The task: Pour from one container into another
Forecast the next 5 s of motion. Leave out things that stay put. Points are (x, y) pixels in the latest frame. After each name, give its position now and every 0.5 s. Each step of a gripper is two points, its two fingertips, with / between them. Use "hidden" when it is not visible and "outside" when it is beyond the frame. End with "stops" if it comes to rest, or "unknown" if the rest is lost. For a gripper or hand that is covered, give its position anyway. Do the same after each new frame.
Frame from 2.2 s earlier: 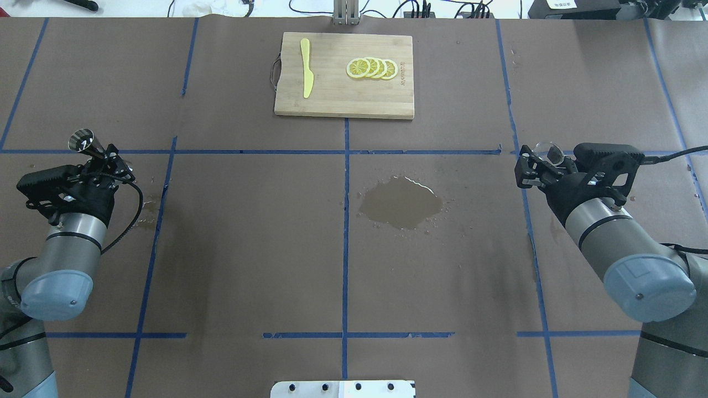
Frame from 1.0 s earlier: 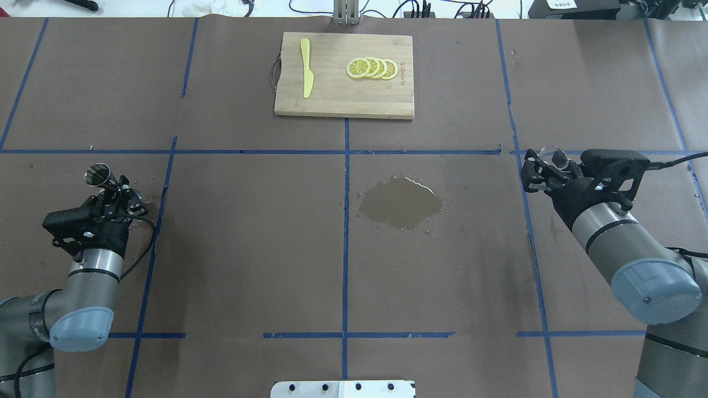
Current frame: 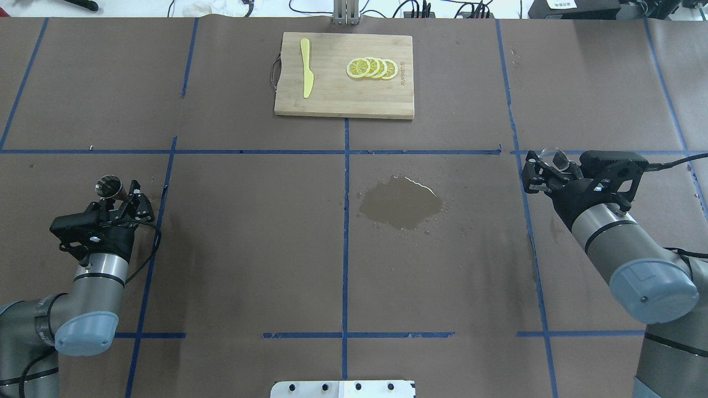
small clear glass: (551, 163) (551, 164) (549, 167) (547, 173) (546, 183) (548, 198) (551, 212) stops
robot's left gripper: (117, 185)/(137, 182) (108, 190)/(146, 184) (108, 195)/(150, 188) (97, 212)/(140, 206) (93, 228)/(137, 225) (90, 239)/(134, 236) (87, 240)/(132, 237) (86, 239)/(132, 237) (86, 238)/(131, 236) stops
robot's right gripper: (529, 154)/(553, 155) (529, 155)/(553, 156) (530, 158)/(553, 159) (529, 163)/(552, 164) (529, 172)/(551, 174) (531, 186)/(552, 187) (535, 198)/(556, 199) (535, 201)/(556, 201) (527, 204)/(566, 204) (526, 205)/(567, 202) (538, 204)/(581, 201)

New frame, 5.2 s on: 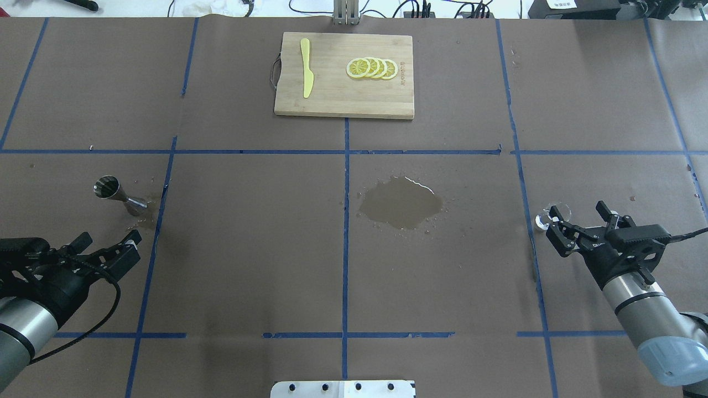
robot's left gripper: (92, 235)/(137, 233) (96, 235)/(142, 234) (112, 221)/(158, 222) (106, 181)/(152, 187) (81, 126)/(126, 142) (7, 75)/(50, 99) outside outside outside outside outside
robot's right gripper: (551, 208)/(594, 204) (563, 232)/(605, 224) (571, 241)/(613, 234) (593, 212)/(637, 206) (632, 165)/(678, 153) (685, 146)/outside outside outside outside outside outside

